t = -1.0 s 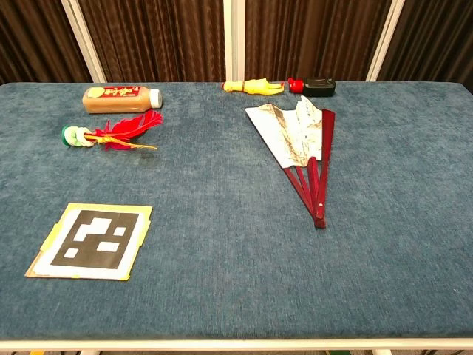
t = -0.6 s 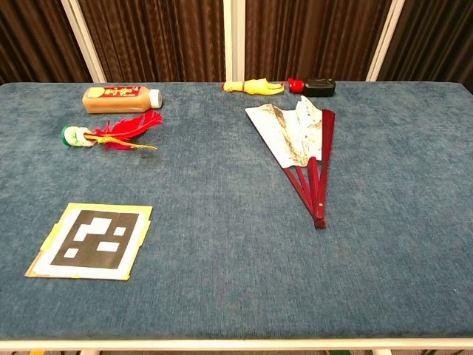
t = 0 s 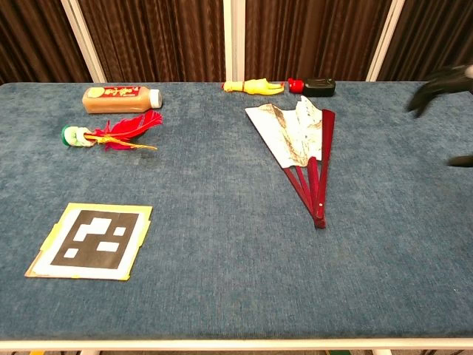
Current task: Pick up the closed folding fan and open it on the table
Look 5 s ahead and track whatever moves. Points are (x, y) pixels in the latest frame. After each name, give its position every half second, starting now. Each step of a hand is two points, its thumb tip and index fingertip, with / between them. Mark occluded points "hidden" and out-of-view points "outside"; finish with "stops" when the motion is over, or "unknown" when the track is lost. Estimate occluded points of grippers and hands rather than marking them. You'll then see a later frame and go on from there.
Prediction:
paper folding fan with red ribs: (298, 146) (298, 146) (297, 147) (289, 145) (311, 107) (326, 65) (307, 50) (279, 44) (264, 42) (256, 41) (259, 47)
left hand: outside outside outside outside outside outside outside (120, 64)/(132, 24) (166, 65)/(171, 30) (180, 66)/(164, 44) (160, 70)/(144, 59)
right hand: (449, 162)/(416, 115) (350, 164)/(329, 135) (330, 160)/(313, 138) (319, 152)/(308, 139) (317, 104)/(325, 94) (318, 53)/(335, 37) (309, 24)/(329, 4) outside outside outside outside

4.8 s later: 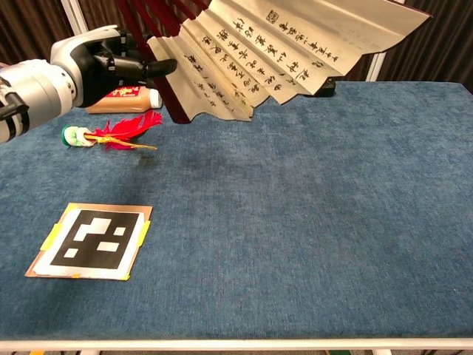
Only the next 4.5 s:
paper folding fan with red ribs: (257, 40) (262, 57) (261, 64) (274, 70) (290, 82) (284, 96) (288, 109) (308, 133) (321, 164) (319, 169)
left hand: (174, 65)/(157, 55) (138, 78)/(125, 66) (102, 68)/(98, 51) (112, 73)/(116, 56) (130, 101)/(139, 62) (128, 115)/(143, 49) (123, 118)/(140, 36) (116, 107)/(129, 23) (77, 96)/(81, 14) (24, 87)/(18, 11)
right hand: outside (305, 4)/(329, 0) (326, 26)/(350, 6) (355, 55)/(390, 32) (372, 70)/(408, 51) (376, 74)/(391, 59) (391, 83)/(391, 71) (434, 116)/(400, 77) (469, 152)/(390, 72) outside

